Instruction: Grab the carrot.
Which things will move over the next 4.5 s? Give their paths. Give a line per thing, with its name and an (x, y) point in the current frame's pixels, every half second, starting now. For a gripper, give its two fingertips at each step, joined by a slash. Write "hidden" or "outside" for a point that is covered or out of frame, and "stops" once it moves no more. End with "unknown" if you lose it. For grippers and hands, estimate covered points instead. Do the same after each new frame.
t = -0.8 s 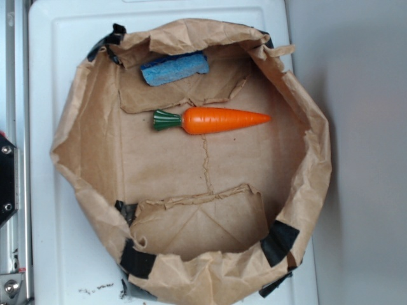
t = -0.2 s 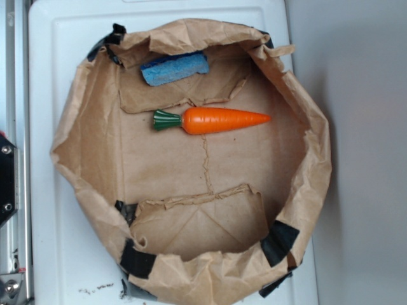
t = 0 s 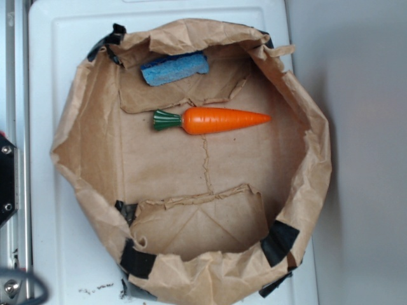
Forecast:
orange toy carrot: (212, 119) (212, 119) (212, 119) (212, 119) (212, 119) (212, 119) (212, 119) (200, 131) (195, 138) (222, 132)
robot's right gripper: outside (147, 117)/(149, 206) (210, 116)/(212, 194) (210, 116)/(212, 194) (205, 127)/(207, 196) (231, 121)/(232, 179) (210, 119)/(206, 173) (203, 127)/(200, 170) (183, 145)/(182, 190) (210, 144)/(210, 193)

